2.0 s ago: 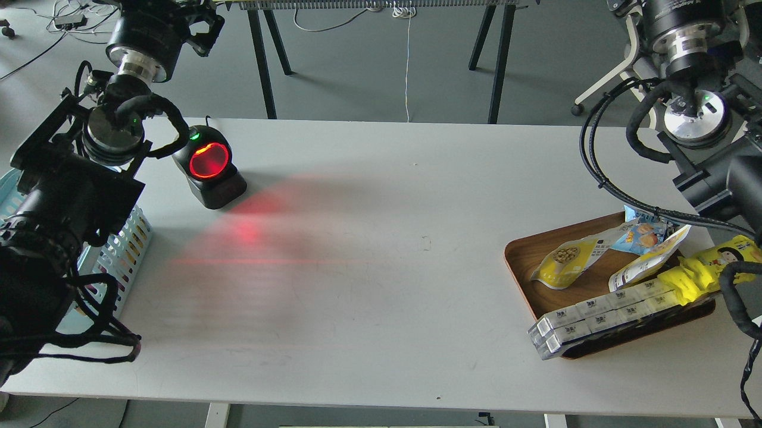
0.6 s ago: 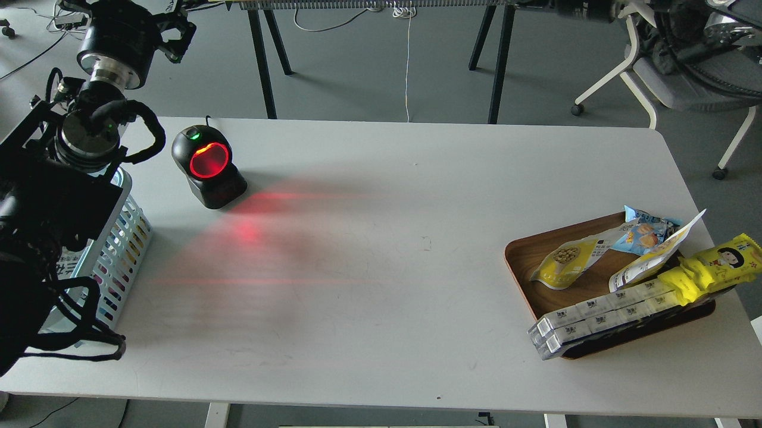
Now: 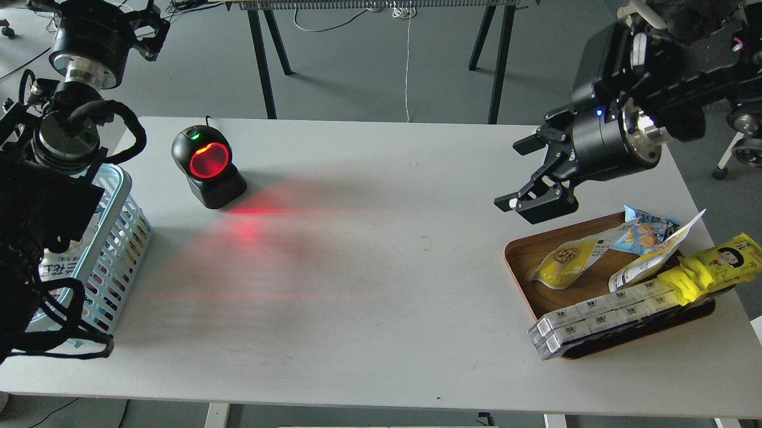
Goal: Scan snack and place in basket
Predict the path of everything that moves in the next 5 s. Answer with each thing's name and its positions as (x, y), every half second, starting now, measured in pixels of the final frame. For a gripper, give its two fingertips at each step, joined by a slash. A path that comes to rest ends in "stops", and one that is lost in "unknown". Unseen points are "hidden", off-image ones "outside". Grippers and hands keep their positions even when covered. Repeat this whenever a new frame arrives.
yellow and white snack pouch: (576, 258) (576, 258) (576, 258) (575, 253) (568, 243) (495, 237) (420, 233) (376, 236) (367, 224) (361, 214) (364, 222)
robot's right gripper: (492, 195)/(512, 147) (561, 256)/(568, 212) (581, 248)/(584, 227) (589, 237)/(589, 231) (575, 213)/(575, 212) (538, 182)/(538, 182) (424, 196)/(424, 196) (368, 202)/(368, 202) (370, 182)/(370, 182) (357, 185)/(357, 185) (359, 194)/(360, 192)

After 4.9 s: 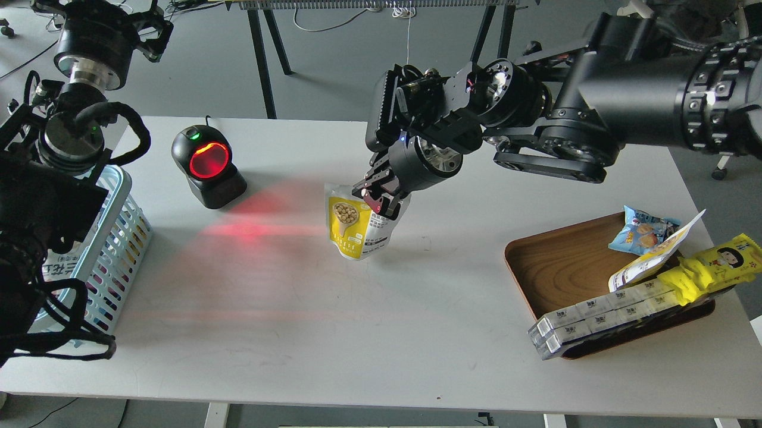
yellow and white snack pouch: (364, 220) (360, 233) (360, 235) (360, 235) (360, 235) (360, 235) (360, 235) (360, 235) (360, 235) (360, 236) (341, 229)
robot's left gripper: outside/(167, 2) outside/(166, 1) outside outside outside/(269, 25) (361, 35)/(325, 49) (416, 157)/(383, 111) (402, 235)/(390, 192) (381, 231)/(371, 202) (364, 223)/(362, 216) (361, 219)/(361, 219)
robot's right gripper: (359, 193)/(360, 192) (356, 206)/(360, 187) (308, 208)/(326, 155) (409, 49)/(446, 42) outside outside outside outside/(659, 30) (723, 7)/(654, 44) stops

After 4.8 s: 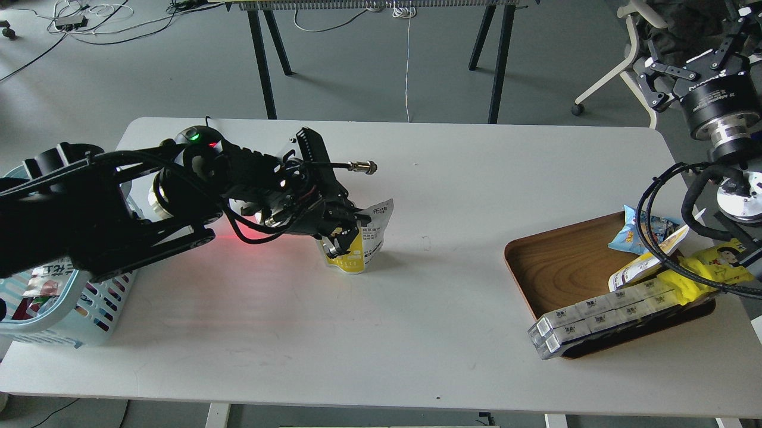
yellow and white snack pouch: (357, 238) (314, 214) (269, 192) (252, 197) (257, 200) (257, 197) (266, 193) (264, 188) (248, 179) (232, 180) (233, 185)
robot's left gripper: (361, 217)/(361, 217) (340, 208)/(340, 208) (268, 169)/(268, 169) (253, 175)/(253, 175) (259, 178)/(259, 178) (258, 174)/(258, 174) (272, 171)/(272, 171) (260, 161)/(260, 161) (249, 154)/(249, 154) (234, 161)/(234, 161) (233, 162)/(233, 162)
robot's right gripper: (724, 5)/(654, 42) (731, 2)/(660, 40) (734, 1)/(661, 38) outside/(666, 36) outside/(673, 30) stops

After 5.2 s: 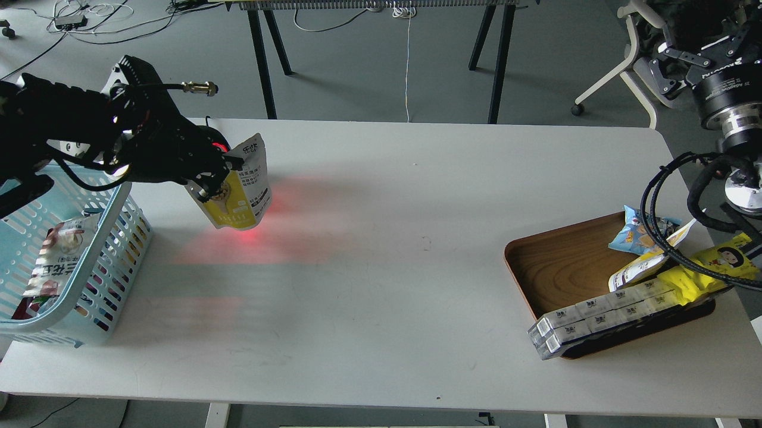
yellow and white snack pouch: (235, 185) (240, 174) (267, 164) (267, 175) (206, 164) (75, 152) (14, 200) (24, 274) (31, 300) stops
robot's left gripper: (234, 161)/(234, 161) (241, 149)/(241, 149) (270, 137)/(270, 137) (280, 157)/(280, 157) (227, 156)/(227, 156) (36, 107)/(36, 107) outside (6, 224)/outside (48, 18)/(10, 27) outside outside
robot's right gripper: outside/(669, 27) outside/(676, 15) outside/(679, 14) outside/(679, 15) outside/(678, 17) outside/(678, 24) outside/(675, 24) outside/(676, 26) outside outside outside

